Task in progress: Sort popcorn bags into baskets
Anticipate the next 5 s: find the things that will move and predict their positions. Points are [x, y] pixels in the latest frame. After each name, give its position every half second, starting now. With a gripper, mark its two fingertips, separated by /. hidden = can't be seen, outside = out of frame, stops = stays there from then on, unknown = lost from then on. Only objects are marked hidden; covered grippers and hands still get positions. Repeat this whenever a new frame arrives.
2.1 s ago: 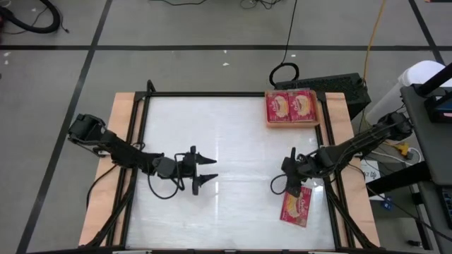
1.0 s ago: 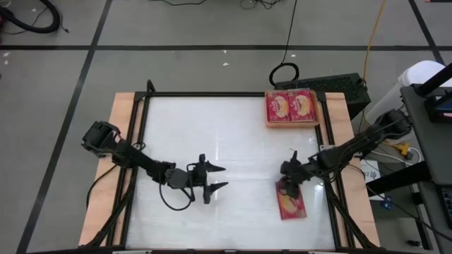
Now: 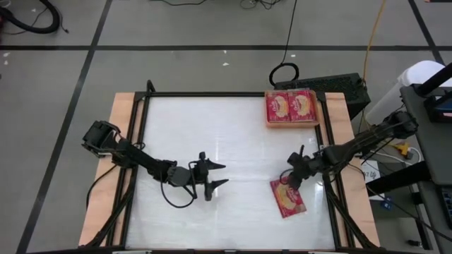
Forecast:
red popcorn bag: [287, 197] [275, 189] [259, 162] [253, 154] [250, 151] [239, 141] [239, 128] [239, 115] [238, 115] [237, 126] [236, 143]
robot's left gripper: [226, 167]/[229, 180] [226, 162]/[230, 174] [236, 149]/[239, 161] [244, 139]/[246, 151] [251, 147]/[251, 149] [233, 132]/[233, 133] [225, 106]/[225, 107] [222, 108]/[223, 109] [225, 108]/[225, 109] [217, 107]/[220, 121] [231, 128]/[232, 141]
robot's right gripper: [287, 181]/[291, 176] [272, 173]/[272, 173] [261, 150]/[261, 150] [256, 144]/[256, 144] [254, 144]/[254, 144] [255, 142]/[257, 136] [240, 147]/[241, 139] [236, 128]/[238, 119] [237, 125]/[237, 123] [236, 135]/[236, 135] [242, 154]/[242, 154]

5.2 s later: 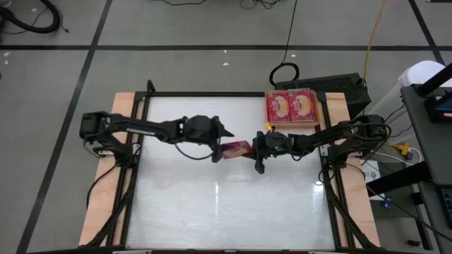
red popcorn bag: [235, 150] [235, 148] [229, 135] [228, 133] [228, 131] [228, 130] [229, 130] [244, 118] [263, 101] [277, 95] [277, 100]
robot's left gripper: [234, 135]/[235, 146] [234, 143]/[234, 145] [226, 133]/[226, 133] [224, 124]/[225, 125] [223, 127]/[223, 128] [223, 127]/[223, 128] [224, 127]/[224, 131] [218, 109]/[223, 120] [219, 113]/[224, 123] [221, 119]/[225, 128] [221, 121]/[225, 129]
robot's right gripper: [242, 155]/[242, 154] [242, 153]/[242, 152] [238, 148]/[239, 143] [236, 135]/[238, 129] [237, 129]/[239, 123] [236, 135]/[237, 129] [237, 132]/[237, 131] [246, 124]/[246, 124] [271, 103]/[271, 103] [286, 95]/[286, 95] [285, 101]/[285, 100]

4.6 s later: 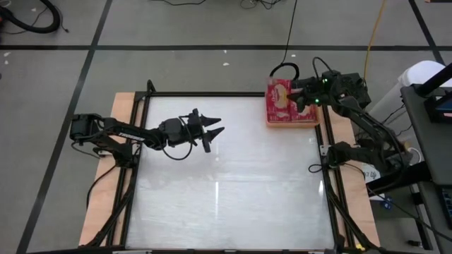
red popcorn bag: [279, 95] [277, 101] [278, 104] stops
robot's left gripper: [221, 120]/[225, 128] [221, 121]/[225, 129] [222, 121]/[225, 128] [222, 119]/[225, 127] [218, 123]/[220, 130] [214, 136]/[214, 136] [206, 139]/[206, 139] [204, 141]/[204, 141] stops
robot's right gripper: [287, 96]/[287, 95] [285, 101]/[286, 101] [287, 100]/[289, 97] [282, 103]/[284, 99] [274, 115]/[275, 112] [273, 130]/[273, 130] [274, 143]/[274, 143] [278, 146]/[278, 146] [282, 153]/[282, 153] stops

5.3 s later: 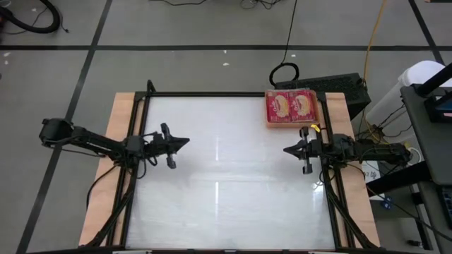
robot's left gripper: [191, 140]/[191, 140] [183, 142]/[183, 142] [179, 148]/[179, 148] [178, 151]/[178, 152] stops

